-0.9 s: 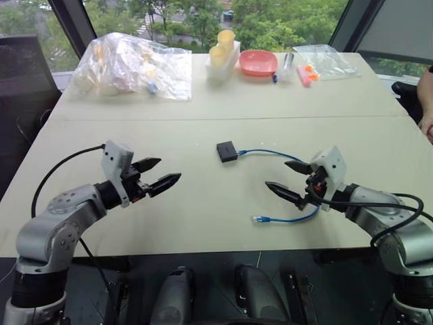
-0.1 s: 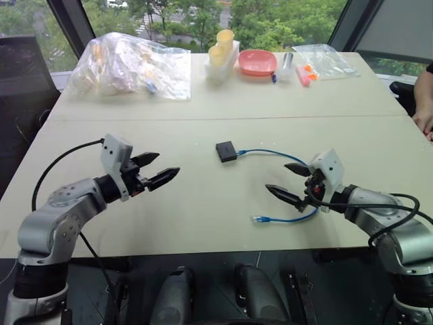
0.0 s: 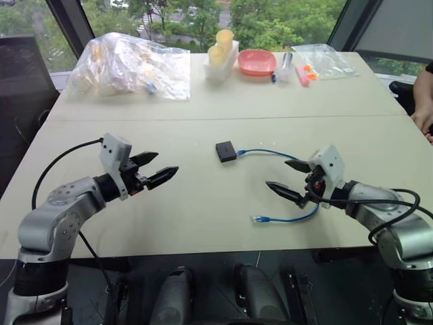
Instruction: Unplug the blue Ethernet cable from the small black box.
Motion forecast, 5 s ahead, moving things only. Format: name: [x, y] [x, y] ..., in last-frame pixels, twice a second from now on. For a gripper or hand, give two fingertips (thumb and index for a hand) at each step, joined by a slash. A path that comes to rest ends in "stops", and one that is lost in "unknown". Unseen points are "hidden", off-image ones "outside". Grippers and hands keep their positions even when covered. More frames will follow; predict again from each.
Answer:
small black box: [227, 152] [226, 152] [224, 152] [224, 147] [224, 128] [225, 116] [226, 119] [217, 118] [215, 115] stops
blue Ethernet cable: [287, 186] [287, 187] [286, 188] [285, 189] [284, 179] [283, 174] [283, 175] [277, 172] [280, 170] stops
left gripper: [159, 153]/[179, 167] [156, 148]/[172, 166] [152, 144]/[165, 165] [164, 133]/[175, 153] [195, 116]/[207, 129] [221, 109]/[229, 116] [224, 111]/[226, 114] [217, 112]/[219, 114] [215, 109]/[217, 107] [214, 107]/[216, 105] [214, 106]/[216, 104]
right gripper: [284, 162]/[265, 181] [264, 159]/[252, 173] [244, 157]/[239, 165] [237, 151]/[235, 155] [238, 133]/[236, 137] [239, 122]/[238, 127] [241, 127]/[236, 132] [243, 131]/[225, 135] [233, 123]/[226, 124] [229, 120]/[226, 120] [229, 118]/[226, 118]
human hand: [424, 133]/[431, 142] [423, 132]/[425, 137] [421, 132]/[419, 131] [420, 130]/[414, 128] [418, 129]/[413, 127] [419, 129]/[414, 127] [421, 130]/[416, 127] [420, 132]/[416, 129] [422, 133]/[416, 129] [426, 133]/[418, 130] [430, 133]/[420, 132]

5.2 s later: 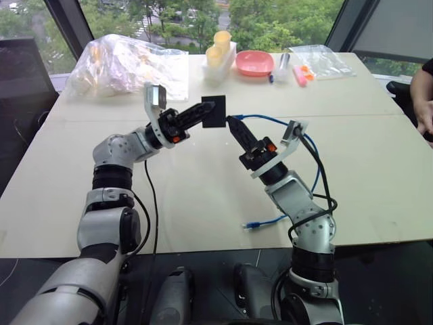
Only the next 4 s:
small black box: [214, 111] [213, 112] [213, 113] [213, 113] [215, 115] [219, 119] [228, 125] [237, 132] [243, 137]
blue Ethernet cable: [282, 168] [283, 168] [280, 168] [278, 168] [281, 169] [285, 173] [293, 182] [301, 192] [303, 195]
left gripper: [213, 105]/[215, 103] [213, 106]/[215, 104] [213, 107]/[215, 104] [212, 107]/[214, 105] [214, 109]/[216, 107] [217, 113]/[220, 112] [226, 120]/[230, 123] [235, 127]/[240, 133] [241, 132]/[246, 139]
right gripper: [229, 116]/[227, 117] [228, 117]/[226, 118] [227, 119]/[224, 119] [226, 120]/[223, 121] [229, 119]/[226, 119] [238, 124]/[233, 124] [258, 139]/[245, 140] [277, 154]/[256, 156] [281, 161]/[257, 163]

